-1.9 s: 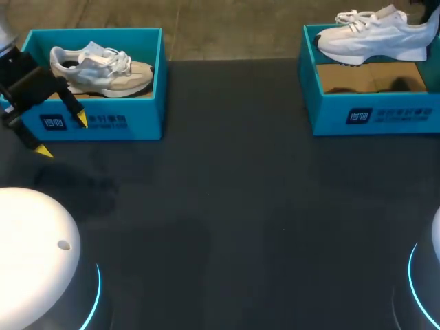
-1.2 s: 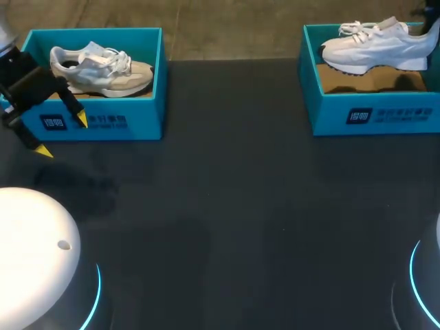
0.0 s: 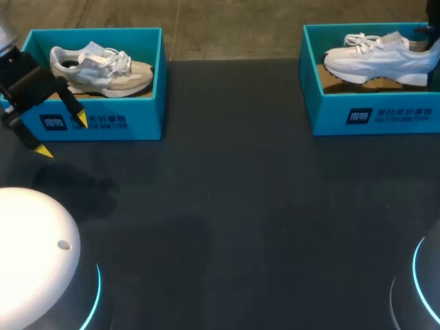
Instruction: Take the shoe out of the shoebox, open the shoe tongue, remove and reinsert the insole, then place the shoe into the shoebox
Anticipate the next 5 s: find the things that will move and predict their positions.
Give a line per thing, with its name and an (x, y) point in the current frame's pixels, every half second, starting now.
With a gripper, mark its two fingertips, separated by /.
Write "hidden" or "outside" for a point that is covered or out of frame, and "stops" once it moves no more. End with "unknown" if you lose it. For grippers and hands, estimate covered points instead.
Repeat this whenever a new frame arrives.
white and beige sneaker: (384, 60) (385, 63) (385, 67) (386, 73) (386, 83) (386, 90) (385, 93) (385, 95) stops
robot's right gripper: (434, 63)/(439, 63) (436, 66)/outside (435, 70)/outside (438, 80)/outside (438, 89)/outside (435, 92)/(439, 91) (433, 99)/(438, 98) (431, 102)/(436, 102) (426, 103)/(438, 102) (416, 93)/outside (426, 76)/outside

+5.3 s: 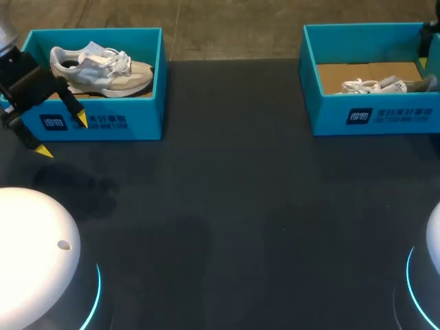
robot's left gripper: (82, 129)/(52, 155) (82, 129)/(52, 155) (76, 106)/(45, 132) (41, 65)/(3, 80) (39, 56)/(0, 68) (43, 50)/(8, 55) (49, 40)/(15, 41) (57, 50)/(25, 51) (61, 52)/(31, 53) (67, 59)/(38, 58) (70, 68)/(42, 66)
robot's right gripper: (426, 66)/outside (421, 54)/outside stops

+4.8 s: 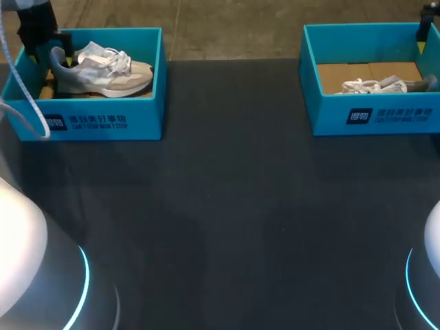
white and beige sneaker: (100, 72) (100, 72) (101, 73) (98, 70) (91, 61) (86, 49) (82, 25) (85, 14) (92, 33) (98, 54) (123, 106)
robot's left gripper: (69, 64)/(40, 62) (72, 73)/(45, 72) (63, 77)/(52, 76) (60, 75)/(54, 75) (52, 64)/(46, 64) (43, 53)/(37, 53) (33, 32)/(26, 32) (29, 18)/(22, 18) (36, 44)/(27, 44) (35, 63)/(26, 63) (52, 118)/(42, 118)

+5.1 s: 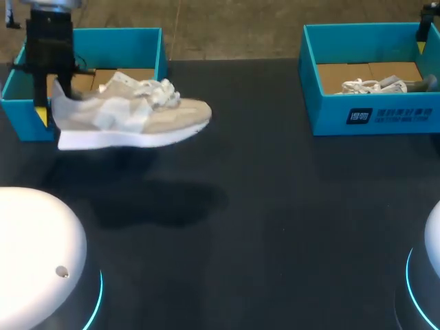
white and beige sneaker: (128, 117) (140, 144) (161, 173) (185, 190) (210, 206) (229, 217) (240, 220) (245, 224) (244, 231) (240, 236) (239, 237)
robot's left gripper: (58, 125)/(48, 125) (67, 146)/(57, 146) (87, 166)/(77, 165) (118, 191)/(109, 191) (144, 202)/(135, 202) (165, 215)/(158, 215) (177, 213)/(170, 214) (183, 213)/(175, 213) (182, 219)/(174, 218) (178, 222)/(170, 221) (185, 223)/(168, 221)

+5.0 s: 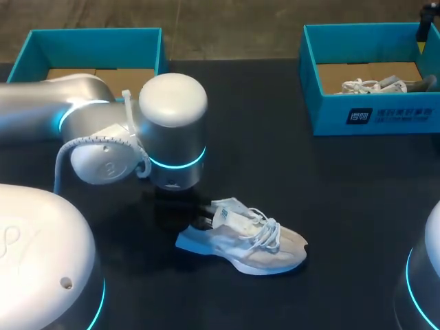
robot's left gripper: (185, 223)/(168, 221) (196, 213)/(156, 216) (167, 193)/(126, 209) (154, 190)/(114, 210) (137, 193)/(107, 223) (135, 189)/(114, 221) (140, 201)/(122, 234) (141, 202)/(121, 231) (137, 204)/(120, 233) (154, 204)/(136, 231) (160, 207)/(145, 234)

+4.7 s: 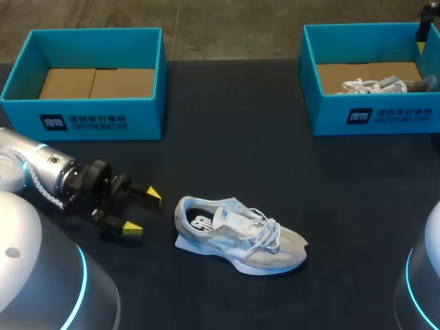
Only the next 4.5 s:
robot's left gripper: (159, 202)/(142, 229) (161, 206)/(148, 233) (161, 205)/(153, 234) (167, 203)/(156, 232) (174, 199)/(160, 226) (184, 203)/(168, 229) (190, 205)/(174, 232) (191, 207)/(176, 234) (194, 211)/(179, 239) (200, 213)/(187, 241)

